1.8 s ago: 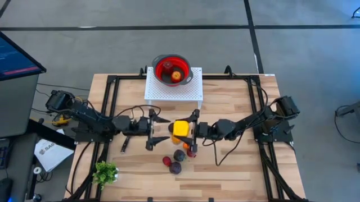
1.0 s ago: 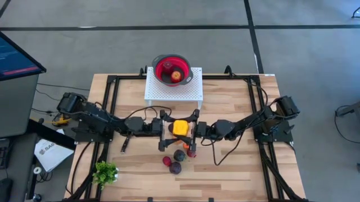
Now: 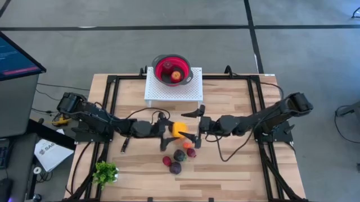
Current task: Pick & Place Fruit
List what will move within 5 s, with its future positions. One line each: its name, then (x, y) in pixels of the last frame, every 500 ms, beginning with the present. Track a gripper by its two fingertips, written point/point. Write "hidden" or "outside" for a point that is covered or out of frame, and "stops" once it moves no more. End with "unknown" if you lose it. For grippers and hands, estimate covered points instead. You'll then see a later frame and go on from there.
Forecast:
yellow bell pepper: (179, 130) (168, 94) (165, 71) (165, 66) (164, 67) (164, 70) (164, 70) (163, 69) (163, 69) (164, 72) (165, 72)
dark red apple: (168, 67) (168, 67) hidden hidden hidden (170, 65) (173, 65) (173, 65) (174, 65) (176, 66) (177, 66)
robot's left gripper: (179, 125)/(180, 137) (163, 94)/(169, 105) (162, 65)/(169, 74) (161, 65)/(169, 73) (160, 66)/(168, 75) (160, 66)/(168, 75) (159, 64)/(168, 74) (157, 63)/(166, 72) (158, 62)/(166, 70) (158, 61)/(167, 71) (166, 77)/(170, 91)
robot's right gripper: (179, 132)/(181, 116) (181, 140)/(185, 126) (177, 137)/(181, 123) (178, 140)/(181, 127) stops

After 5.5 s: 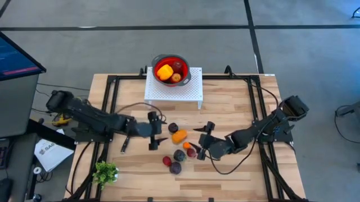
dark round plum: (173, 128) (175, 127) (177, 127) (177, 123) (169, 81) (167, 64) (168, 60) stops
oblong orange fruit: (179, 136) (183, 136) (188, 135) stops
robot's left gripper: (167, 123)/(168, 137) (172, 124)/(174, 134) (174, 123)/(177, 132) (176, 123)/(178, 133) (164, 74)/(170, 82) (164, 60)/(170, 66) (163, 59)/(171, 67) (163, 57)/(172, 66) (167, 105)/(168, 116) (159, 127)/(161, 137) (159, 125)/(161, 134)
robot's right gripper: (189, 142)/(193, 130) (190, 139)/(195, 127) (190, 139)/(195, 127) (190, 139)/(195, 127) (188, 134)/(194, 123) (188, 136)/(193, 124) (188, 136)/(193, 125) (187, 136)/(193, 125) (187, 146)/(189, 134) (190, 142)/(188, 131) (190, 138)/(188, 127)

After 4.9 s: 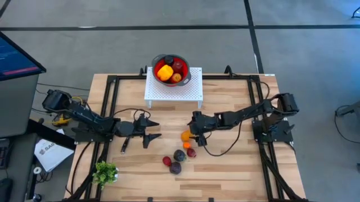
oblong orange fruit: (189, 135) (186, 131) (183, 126) (179, 121) (179, 99) (179, 78) (178, 70) stops
robot's right gripper: (189, 137)/(187, 126) (190, 140)/(189, 130) (182, 136)/(183, 128) (177, 127)/(179, 118) (175, 108)/(178, 100) (179, 80)/(181, 70) (183, 72)/(180, 64) (182, 74)/(179, 66) (181, 75)/(179, 66) stops

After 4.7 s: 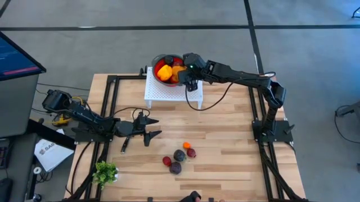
robot's right gripper: (182, 76)/(181, 65) (183, 76)/(182, 62) (185, 71)/(188, 58) (194, 103)/(196, 92) (197, 151)/(197, 140) (189, 160)/(190, 150) (189, 158)/(191, 149) (189, 155)/(190, 154) (189, 154)/(190, 149) (188, 155)/(189, 146) (185, 155)/(184, 145)

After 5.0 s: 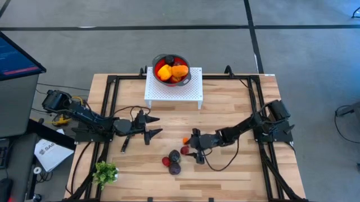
red pomegranate: (185, 150) (185, 150) (186, 147) (185, 134) (184, 132) (183, 131) (180, 133) (176, 136) (174, 138) (175, 142) (176, 142)
small orange tangerine: (186, 141) (179, 136) (172, 133) stops
robot's left gripper: (160, 120)/(163, 129) (160, 120)/(163, 129) (161, 122)/(163, 132) (179, 126)/(181, 135) (183, 126)/(184, 135) (183, 129)/(184, 134) (181, 129)/(182, 134) (175, 134)/(173, 141) (175, 134)/(173, 141) (176, 130)/(174, 140) (174, 127)/(173, 140)
robot's right gripper: (185, 155)/(184, 145) (184, 156)/(182, 146) (187, 152)/(186, 147) (182, 136)/(184, 130) (182, 137)/(184, 129) (181, 135)/(183, 128) (184, 139)/(187, 128) (177, 142)/(180, 130) (170, 144)/(172, 133) (172, 144)/(173, 137) (176, 146)/(177, 139)

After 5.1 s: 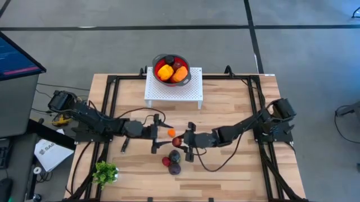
red pomegranate: (177, 142) (175, 140) (177, 140) (175, 135) (168, 110) (158, 61) stops
robot's left gripper: (174, 129)/(173, 141) (175, 132)/(174, 144) (177, 136)/(176, 143) (177, 136)/(176, 142) (166, 105)/(168, 111) (157, 61)/(160, 65) (158, 60)/(162, 63) (155, 59)/(163, 64) (160, 67)/(165, 78) (166, 122)/(167, 134) (170, 128)/(172, 137)
robot's right gripper: (175, 146)/(176, 139) (173, 144)/(174, 137) (174, 144)/(175, 137) (177, 145)/(178, 135) (178, 137)/(182, 128) (174, 136)/(178, 126) (174, 136)/(178, 126) (174, 136)/(178, 126) (175, 135)/(179, 125) (188, 135)/(195, 127) (188, 133)/(195, 125)

